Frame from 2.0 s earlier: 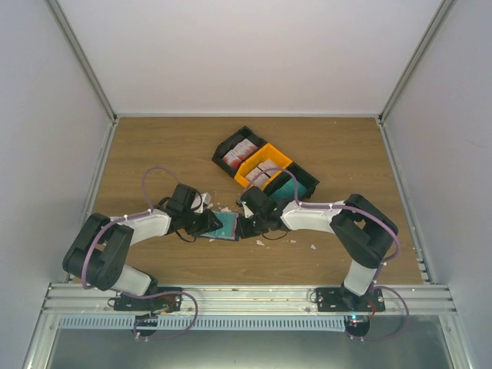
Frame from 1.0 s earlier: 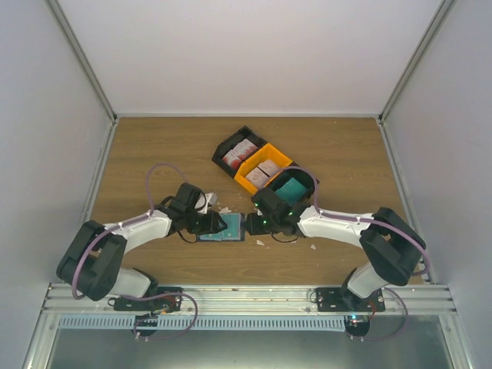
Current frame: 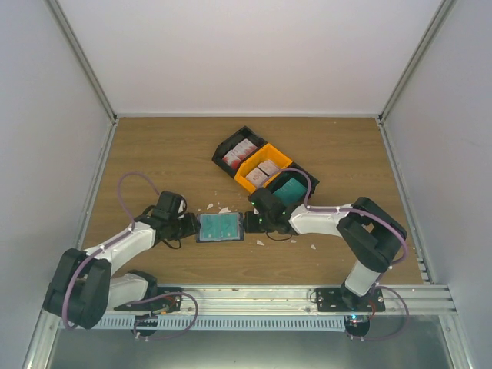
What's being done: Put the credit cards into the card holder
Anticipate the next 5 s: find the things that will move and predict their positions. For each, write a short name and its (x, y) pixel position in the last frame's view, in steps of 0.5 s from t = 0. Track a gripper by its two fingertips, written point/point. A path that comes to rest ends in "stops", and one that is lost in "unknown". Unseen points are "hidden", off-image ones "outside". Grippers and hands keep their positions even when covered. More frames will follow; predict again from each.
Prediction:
dark blue card holder: (220, 228) (223, 223) (225, 220) stops
robot's left gripper: (189, 229)/(200, 225) (196, 228)/(206, 225) (207, 226)/(212, 224) (214, 224)/(218, 223) (193, 228)/(200, 225) (197, 221)/(205, 218) (208, 209)/(215, 207) (214, 210)/(221, 208) (219, 217)/(224, 215) stops
robot's right gripper: (245, 224)/(246, 224) (247, 217)/(247, 217) (238, 210)/(239, 209) (220, 216)/(221, 216) (213, 224)/(216, 223) (211, 218)/(218, 216) (225, 208)/(232, 207) (229, 219)/(236, 216) (230, 219)/(236, 216) (234, 212)/(242, 210) (227, 222)/(235, 221)

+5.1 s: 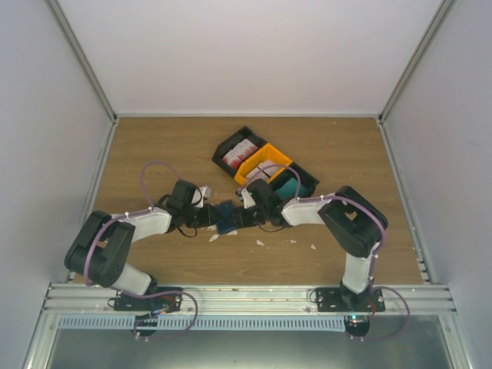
dark blue card holder: (226, 217) (230, 209) (233, 217) (236, 224) hidden (232, 230) stops
robot's left gripper: (217, 219)/(221, 218) (211, 204)/(221, 203) (200, 189)/(212, 188) (192, 182)/(206, 180) (191, 179)/(207, 177) (193, 190)/(209, 187) (205, 229)/(218, 224) (213, 235)/(226, 231) (219, 232)/(230, 230) stops
robot's right gripper: (226, 222)/(232, 221) (233, 213)/(236, 213) (253, 216)/(256, 214) (246, 232)/(249, 229) (228, 242)/(239, 234) (221, 234)/(235, 227) (235, 219)/(249, 214) (242, 221)/(250, 218) (247, 219)/(248, 219) (244, 220)/(244, 219) (239, 221)/(240, 221)

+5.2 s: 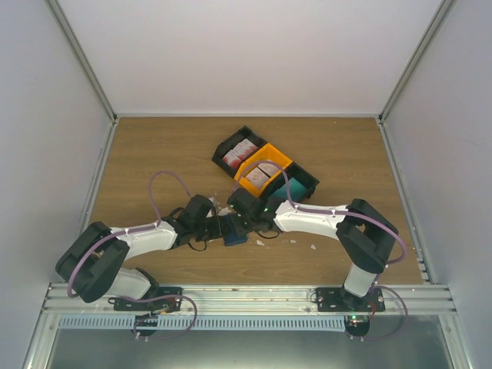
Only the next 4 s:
robot's left gripper: (221, 230)/(229, 228) (222, 230)/(229, 228) (222, 230)/(229, 228) (222, 230)/(229, 228) (222, 229)/(229, 228) (216, 226)/(228, 223) (190, 195)/(214, 195) (148, 185)/(177, 190) (130, 187)/(163, 191)
robot's right gripper: (238, 223)/(238, 223) (237, 225)/(237, 225) (236, 226)/(237, 225) (236, 226)/(236, 226) (235, 226)/(236, 225) (229, 216)/(237, 213) (268, 190)/(288, 186) (313, 184)/(347, 183) (343, 187)/(379, 192)

